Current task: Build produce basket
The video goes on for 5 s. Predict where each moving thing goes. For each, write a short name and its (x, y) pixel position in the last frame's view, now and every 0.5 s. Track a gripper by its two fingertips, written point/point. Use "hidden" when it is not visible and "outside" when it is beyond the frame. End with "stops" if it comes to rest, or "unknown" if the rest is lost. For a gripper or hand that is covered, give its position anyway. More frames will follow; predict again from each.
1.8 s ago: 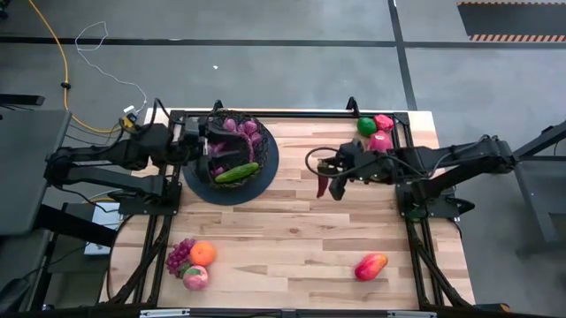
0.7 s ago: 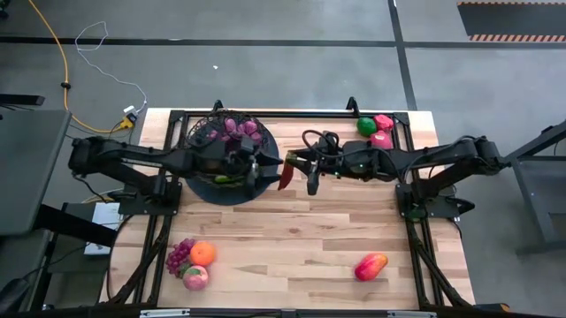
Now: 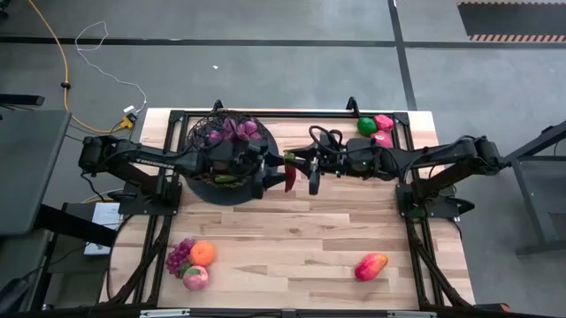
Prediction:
red chili pepper: (290, 173) (283, 169) (277, 165) (249, 149) (233, 148) (233, 157) (233, 162) stops
robot's left gripper: (293, 164)/(292, 178) (293, 167)/(292, 174) (290, 166)/(289, 171) (244, 134)/(246, 139) (231, 145)/(234, 150) (233, 155)/(237, 158) (235, 152)/(242, 160) (226, 138)/(235, 146) (217, 126)/(217, 138) stops
robot's right gripper: (286, 159)/(288, 153) (285, 157)/(287, 152) (292, 157)/(296, 146) (315, 140)/(323, 126) (311, 143)/(319, 129) (311, 143)/(319, 130) (311, 144)/(319, 130) (312, 140)/(321, 128) (312, 141)/(321, 127) (312, 140)/(321, 128) (345, 213)/(357, 207)

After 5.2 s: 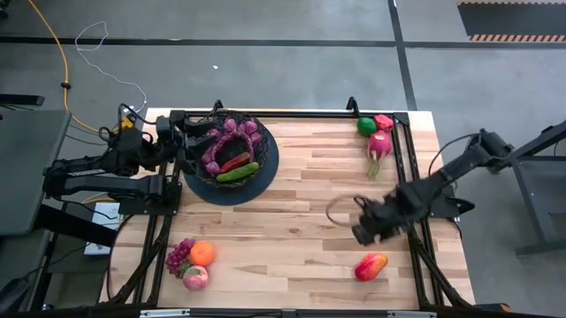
red-orange mango: (371, 266) (371, 266) (371, 267) (368, 269) (359, 253) (348, 233) (354, 211) (362, 202) stops
robot's right gripper: (365, 245)/(378, 241) (376, 266)/(391, 265) (374, 264)/(389, 264) (366, 265)/(381, 265) (358, 247)/(372, 245) (348, 229)/(361, 225) (358, 206)/(371, 201) (361, 200)/(375, 196) (361, 198)/(375, 197) (360, 197)/(376, 195) (359, 192)/(381, 195)

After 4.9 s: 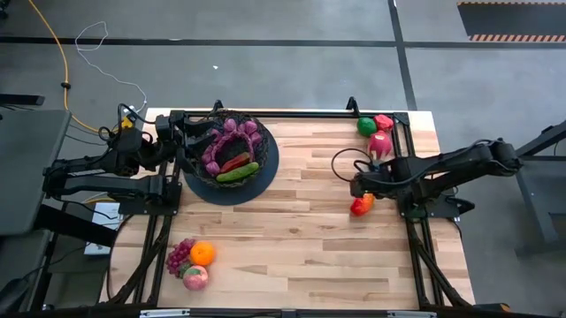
red-orange mango: (363, 202) (363, 202) (363, 202) (362, 202) (360, 191) (355, 175) (339, 165) (323, 155) (304, 151) (287, 151) (287, 151)
robot's left gripper: (216, 123)/(217, 135) (216, 124)/(217, 135) (216, 124)/(217, 135) (216, 124)/(217, 135) (216, 124)/(217, 135) (216, 123)/(217, 135) (214, 120)/(214, 132) (250, 143)/(251, 155) (285, 162)/(284, 178) (305, 155)/(307, 172) (305, 154)/(307, 168)
robot's right gripper: (358, 193)/(379, 194) (359, 190)/(381, 195) (358, 194)/(379, 200) (351, 196)/(372, 201) (355, 194)/(370, 196) (344, 170)/(354, 166) (326, 154)/(330, 146) (314, 148)/(315, 140) (296, 151)/(296, 142) (279, 156)/(279, 144) (279, 157)/(279, 145)

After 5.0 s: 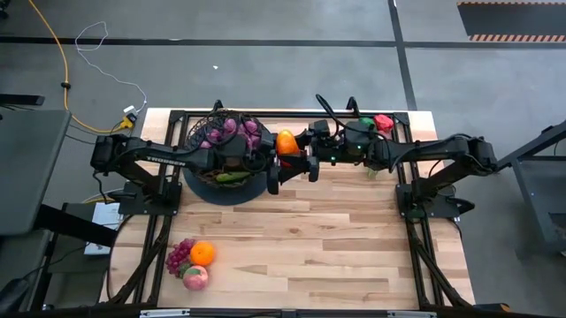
red-orange mango: (287, 151) (260, 138) (233, 125) (232, 134) (230, 144) (229, 149) stops
robot's left gripper: (305, 154)/(307, 168) (297, 147)/(300, 159) (251, 124)/(256, 137) (226, 123)/(233, 133) (225, 151)/(234, 159) (224, 149)/(232, 157) (222, 145)/(234, 157) (232, 124)/(242, 134) (214, 113)/(214, 133) (219, 116)/(219, 132) (217, 178)/(226, 189)
robot's right gripper: (279, 157)/(279, 145) (286, 148)/(287, 134) (310, 139)/(312, 123) (315, 135)/(320, 120) stops

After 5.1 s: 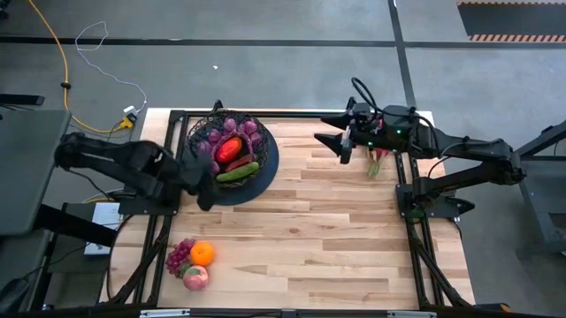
orange: (203, 254) (203, 254) (203, 254) (203, 254) (203, 254) (202, 253) (202, 252) (202, 250) (203, 250) (206, 243) (221, 195)
robot's left gripper: (215, 187)/(224, 199) (206, 210)/(217, 223) (195, 227)/(210, 239) (193, 238)/(208, 250) (190, 238)/(204, 251) (193, 243)/(207, 256) (190, 244)/(204, 257) (191, 245)/(205, 259) (193, 246)/(207, 260) (197, 243)/(208, 256) (220, 208)/(226, 220)

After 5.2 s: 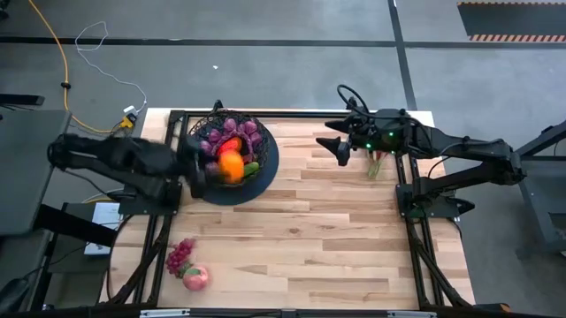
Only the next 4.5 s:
orange: (230, 165) (229, 122) (231, 123) (233, 124) (235, 125) (236, 129) (228, 142) (235, 146) (237, 149) (236, 154)
robot's left gripper: (225, 163)/(229, 178) (223, 116)/(229, 135) (229, 119)/(234, 138) (229, 119)/(234, 138) (229, 119)/(234, 137) (232, 120)/(240, 137) (215, 137)/(228, 148) (227, 144)/(240, 152) (230, 144)/(243, 153) (230, 144)/(244, 155)

